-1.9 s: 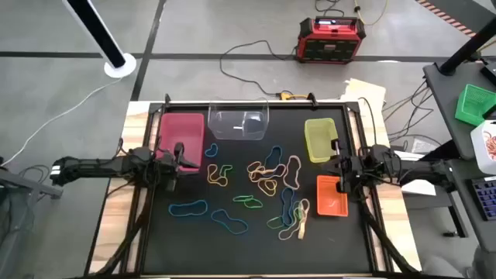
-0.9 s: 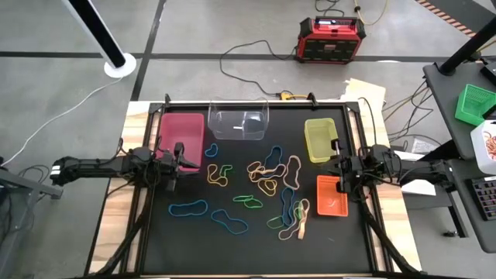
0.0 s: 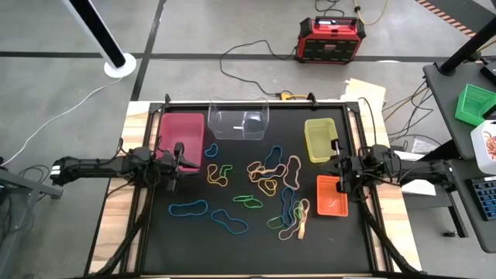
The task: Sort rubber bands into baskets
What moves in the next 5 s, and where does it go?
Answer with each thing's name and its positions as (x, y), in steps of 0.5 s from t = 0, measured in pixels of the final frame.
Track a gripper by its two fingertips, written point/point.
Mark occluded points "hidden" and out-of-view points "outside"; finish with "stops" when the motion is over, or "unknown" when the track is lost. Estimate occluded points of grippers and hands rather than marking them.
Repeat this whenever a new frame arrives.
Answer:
left gripper: (200, 167)/(198, 173) (200, 167)/(198, 173) (195, 160)/(194, 167) (190, 154)/(189, 161) (194, 155)/(192, 161) (203, 158)/(202, 163) (210, 159)/(209, 164) (212, 158)/(211, 164) stops
right gripper: (319, 165)/(320, 169) (319, 165)/(320, 169) (316, 161)/(317, 164) (313, 157)/(314, 160) (304, 158)/(304, 162) (284, 165)/(286, 169) (272, 170)/(275, 175) (271, 171)/(273, 177) (271, 171)/(273, 177) (272, 173)/(273, 176) (274, 169)/(276, 174)

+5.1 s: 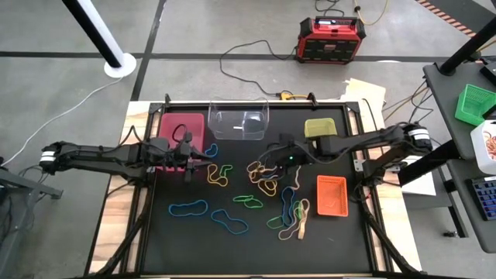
beige rubber band: (269, 173) (269, 173) (269, 173) (289, 162) (308, 152) (320, 146) stops
left gripper: (214, 158)/(213, 164) (214, 158)/(214, 164) (215, 158)/(214, 164) (215, 157)/(214, 163) (215, 156)/(214, 162) (217, 157)/(216, 162) (222, 164)/(219, 171) (219, 168)/(217, 178) (219, 169)/(217, 180) (219, 171)/(216, 180) (219, 175)/(218, 180)
right gripper: (274, 168)/(277, 174) (273, 170)/(275, 174) (272, 173)/(273, 175) (289, 162)/(290, 164) (307, 151)/(307, 153) (316, 143)/(318, 148) (312, 145)/(314, 154) stops

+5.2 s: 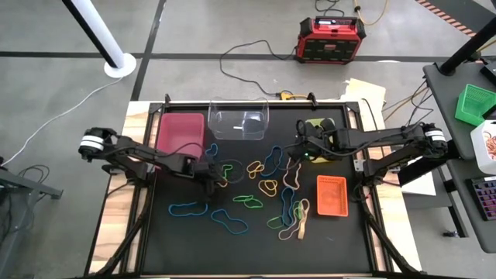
yellow rubber band: (217, 177) (219, 176) (215, 167) (188, 144) (189, 138) stops
small blue rubber band: (212, 150) (212, 150) (212, 150) (212, 150) (212, 150) (212, 150) (212, 150) hidden hidden hidden (220, 130)
left gripper: (219, 177)/(219, 180) (221, 176)/(221, 179) (217, 166)/(216, 168) (190, 141)/(190, 144) (191, 139)/(194, 150) (209, 148)/(208, 160) (214, 147)/(215, 158) (215, 148)/(215, 157) (215, 150)/(215, 154) (217, 142)/(218, 145) (221, 128)/(222, 130)
right gripper: (308, 147)/(310, 157) (307, 147)/(309, 157) (306, 147)/(308, 157) (297, 150)/(300, 159) (269, 159)/(272, 169) (262, 162)/(265, 172) (272, 159)/(275, 169) (276, 158)/(279, 168) stops

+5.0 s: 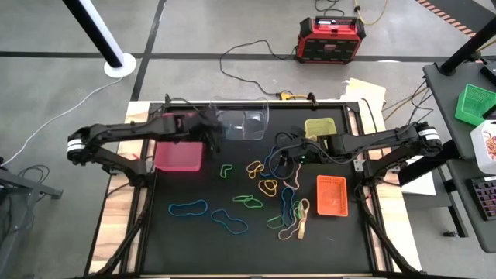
large blue rubber band: (272, 160) (272, 160) (272, 160) (272, 160) (270, 159) (259, 143) (244, 121) (236, 122) stops
left gripper: (221, 128)/(222, 130) (226, 122)/(228, 125) (221, 138)/(223, 146) (218, 157)/(216, 167) (217, 161)/(214, 171) (219, 166)/(215, 177) (226, 167)/(222, 179) (229, 167)/(226, 177) (228, 168)/(226, 174) stops
right gripper: (277, 158)/(280, 168) (277, 158)/(280, 168) (271, 160)/(274, 170) (267, 163)/(270, 171) (267, 162)/(268, 164) (259, 138)/(260, 140) (248, 115)/(248, 121) (246, 111)/(244, 122) (252, 118)/(250, 130) (250, 142)/(251, 154) (243, 163)/(246, 175)

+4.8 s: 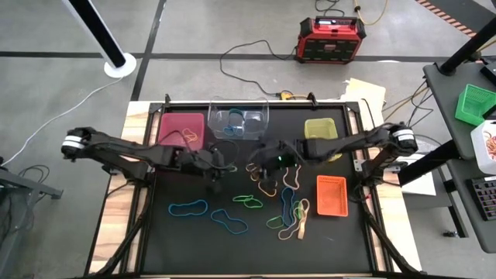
green rubber band: (230, 170) (231, 171) (231, 172) hidden hidden hidden hidden hidden hidden (327, 197) (327, 199)
left gripper: (228, 168)/(227, 170) (229, 168)/(228, 170) (229, 168)/(228, 170) (226, 162)/(223, 175) (226, 161)/(222, 176) (226, 162)/(222, 177) (224, 142)/(224, 157) (220, 133)/(221, 150) (217, 131)/(219, 149) (215, 125)/(218, 143) (221, 129)/(222, 147)
right gripper: (248, 161)/(251, 174) (236, 167)/(239, 177) (234, 172)/(235, 174) (253, 164)/(253, 166) (290, 160)/(290, 162) (318, 181)/(319, 183) (325, 189)/(327, 191) (327, 190)/(328, 192) (326, 190)/(328, 192) (323, 188)/(329, 195) (319, 182)/(324, 191)

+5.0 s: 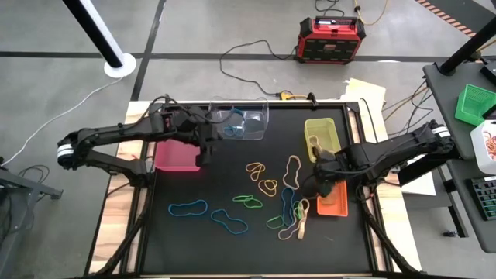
beige rubber band: (292, 173) (292, 173) (292, 173) (292, 173) (294, 167) (317, 143) stops
left gripper: (221, 129)/(222, 147) (228, 151)/(227, 168) (220, 150)/(219, 166) (213, 146)/(214, 159) (206, 145)/(207, 158) (206, 145)/(207, 158) (202, 129)/(207, 141) (203, 132)/(208, 144) (210, 143)/(213, 155) (220, 154)/(219, 166) (227, 164)/(224, 175)
right gripper: (319, 182)/(324, 191) (291, 175)/(296, 183) (288, 171)/(291, 178) (289, 172)/(290, 174) (291, 163)/(291, 165) (315, 140)/(315, 143) (312, 137)/(313, 146) (294, 137)/(294, 148) (278, 147)/(280, 158) (264, 160)/(267, 169) (253, 170)/(257, 179)

